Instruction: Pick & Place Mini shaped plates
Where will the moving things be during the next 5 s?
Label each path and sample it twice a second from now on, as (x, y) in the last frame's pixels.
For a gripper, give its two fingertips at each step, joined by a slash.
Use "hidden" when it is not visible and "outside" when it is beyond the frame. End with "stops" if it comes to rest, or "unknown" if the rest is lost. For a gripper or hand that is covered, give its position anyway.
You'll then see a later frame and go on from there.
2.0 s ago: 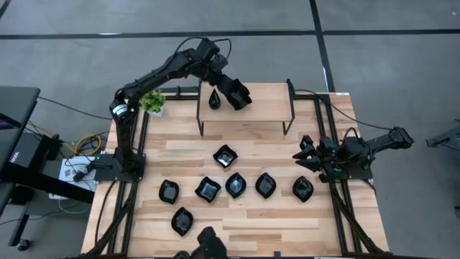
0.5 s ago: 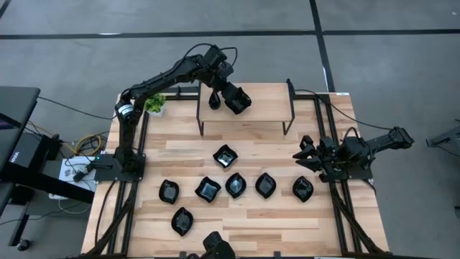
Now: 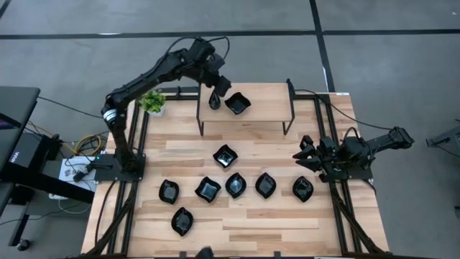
robot's left gripper: (229, 86)/(231, 88) (211, 130)/(211, 134) (194, 146)/(194, 148) (189, 145)/(189, 148) (185, 141)/(184, 144) stops
robot's right gripper: (294, 161)/(292, 156) (295, 160)/(292, 156) (297, 151)/(294, 148) (281, 152)/(279, 147) (244, 150)/(246, 145) (230, 154)/(232, 150) (230, 159)/(235, 154) (231, 155)/(236, 151) (230, 155)/(234, 151) (228, 158)/(232, 155) (236, 158)/(240, 154)

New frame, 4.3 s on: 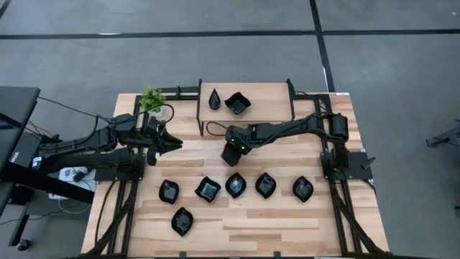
black square dish: (231, 155) (231, 154) (231, 153) (231, 152) (231, 152) (231, 152) (230, 152) (232, 152) (233, 151) (236, 145) (240, 139)
robot's right gripper: (229, 157)/(233, 153) (227, 157)/(230, 153) (239, 161)/(244, 159) (236, 158)/(242, 157) (234, 161)/(240, 161) (232, 158)/(237, 158) (234, 157)/(236, 157) (237, 156)/(238, 156) stops

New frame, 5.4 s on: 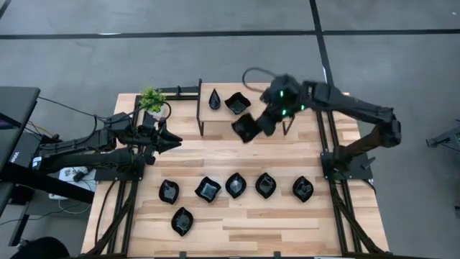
black square dish: (246, 128) (242, 111) (238, 98) (237, 98) (237, 99) (237, 101) stops
robot's right gripper: (254, 123)/(254, 123) (248, 89)/(248, 89) (246, 92)/(246, 92) (244, 91)/(244, 91) (244, 94)/(244, 94) (245, 95)/(245, 95) (244, 96)/(245, 94) (255, 95)/(256, 93) (275, 135)/(276, 132) (247, 164)/(248, 161) (223, 176)/(223, 173)

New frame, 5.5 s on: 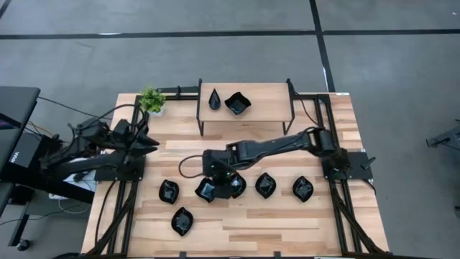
robot's right gripper: (211, 185)/(211, 183) (213, 185)/(214, 182) (214, 189)/(215, 183) (214, 188)/(215, 183) (214, 186)/(214, 186) (214, 185)/(214, 185) (213, 180)/(213, 180) (215, 176)/(215, 176) stops

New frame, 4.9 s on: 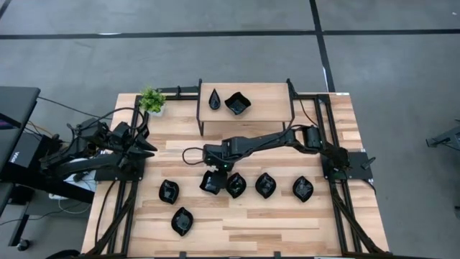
black square dish: (211, 183) (211, 179) (210, 176) (224, 163) (230, 111) (239, 92) (238, 96) (237, 100) stops
robot's left gripper: (158, 150)/(155, 154) (158, 150)/(155, 154) (158, 150)/(155, 154) (158, 150)/(155, 154) (164, 150)/(162, 154) (167, 150)/(165, 154) (167, 149)/(165, 153) (167, 149)/(165, 153) (171, 151)/(169, 155) stops
robot's right gripper: (216, 180)/(218, 174) (217, 177)/(217, 177) (216, 169)/(216, 169) (231, 156)/(231, 156) (241, 110)/(241, 110) (250, 92)/(250, 92) (248, 92)/(248, 92) (246, 97)/(246, 97) (246, 99)/(246, 99) (245, 100)/(246, 99) (251, 101)/(254, 99)

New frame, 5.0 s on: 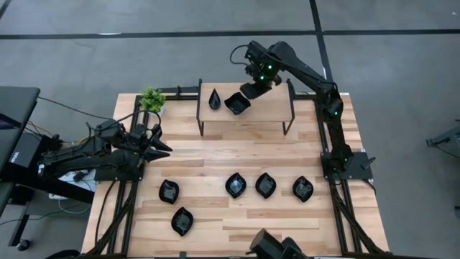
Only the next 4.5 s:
robot's left gripper: (172, 150)/(170, 154) (172, 152)/(170, 155) (172, 151)/(170, 155) (172, 151)/(170, 154) (167, 147)/(164, 149) (172, 152)/(168, 154) (176, 175)/(178, 175) (161, 177)/(164, 177) (160, 178)/(164, 178) (157, 189)/(161, 188)
robot's right gripper: (251, 101)/(254, 99) (256, 110)/(258, 107) (265, 153)/(267, 148) (275, 150)/(277, 145) (275, 151)/(276, 147) (286, 149)/(285, 145) (293, 144)/(292, 140) (293, 141)/(292, 138) stops

